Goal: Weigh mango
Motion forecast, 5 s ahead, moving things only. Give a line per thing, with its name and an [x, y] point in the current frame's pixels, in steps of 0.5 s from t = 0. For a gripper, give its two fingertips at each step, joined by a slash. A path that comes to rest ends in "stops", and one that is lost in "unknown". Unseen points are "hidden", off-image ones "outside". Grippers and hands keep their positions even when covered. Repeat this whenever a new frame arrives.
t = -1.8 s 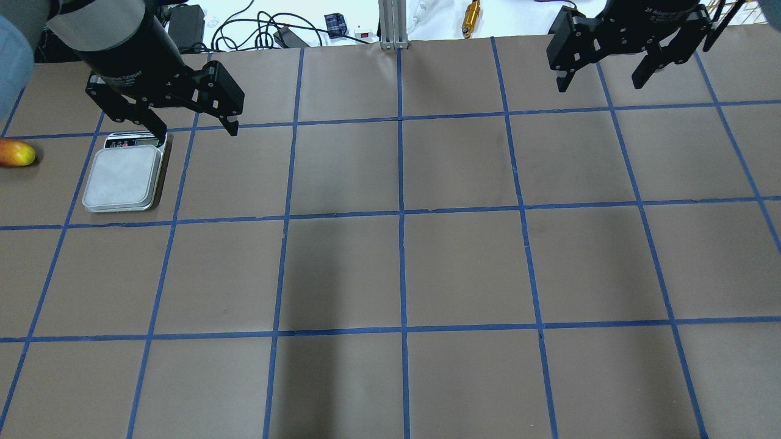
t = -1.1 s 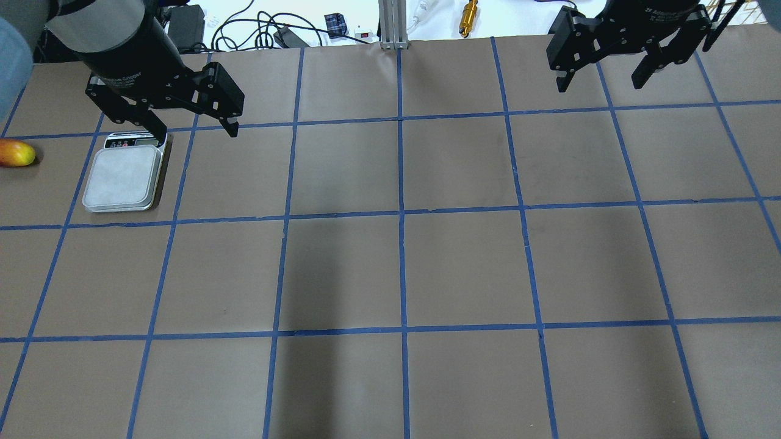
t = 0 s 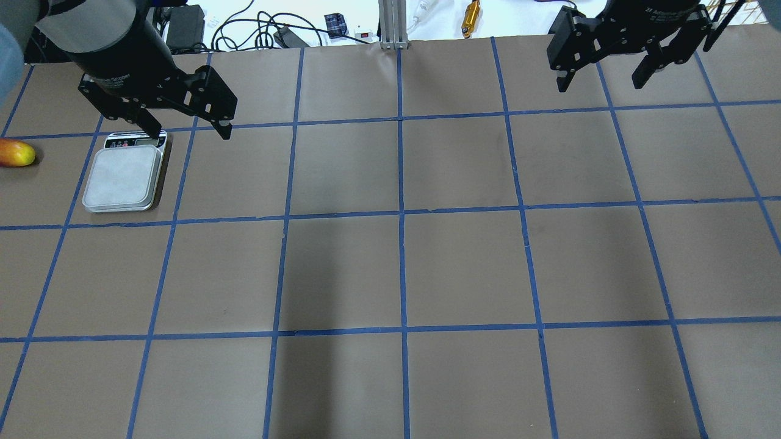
robot's left gripper: [148, 129]/[209, 136] [97, 121]/[141, 140] [62, 118]/[84, 146] [24, 120]/[31, 153] outside outside outside outside outside [6, 141]/outside [12, 144]/[6, 176]

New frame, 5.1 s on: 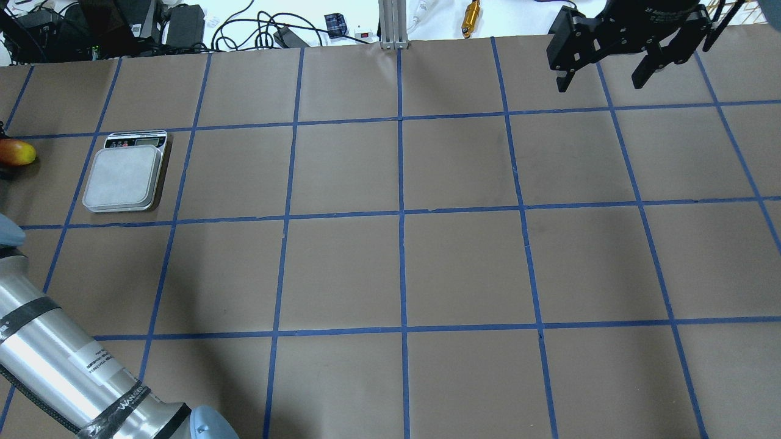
red-yellow mango: [9, 152] [9, 155] [4, 144] [6, 139] [47, 145] [79, 153] [91, 160] [103, 167] stops
robot's left gripper: [12, 145]/[7, 177] [16, 152]/[11, 174] [8, 145]/[3, 167] [21, 137]/[13, 160] [64, 143]/[57, 167] [91, 150]/[86, 174] [105, 156]/[100, 180] [111, 162]/[107, 186] [113, 163]/[109, 186] [111, 155]/[105, 188] [94, 139]/[88, 176]

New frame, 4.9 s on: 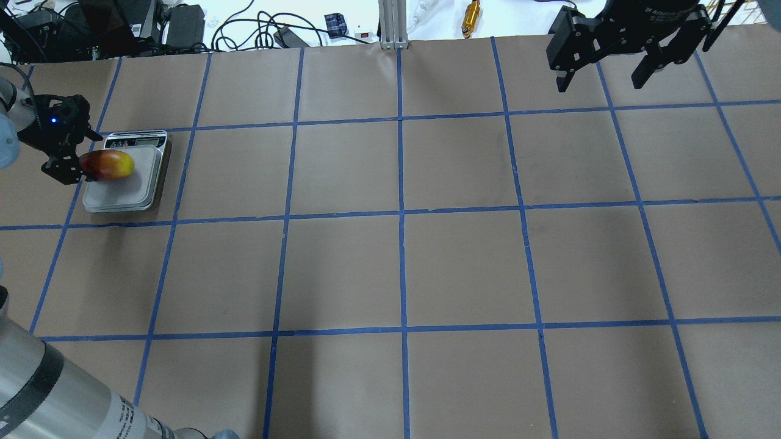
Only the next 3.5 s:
robot's left gripper: [99, 143]/[94, 179] [72, 129]/[66, 170] [18, 131]/[14, 177] outside/[3, 188] [71, 142]/[106, 173] [155, 151]/[209, 167] [190, 146]/[253, 148] [189, 140]/[253, 139]

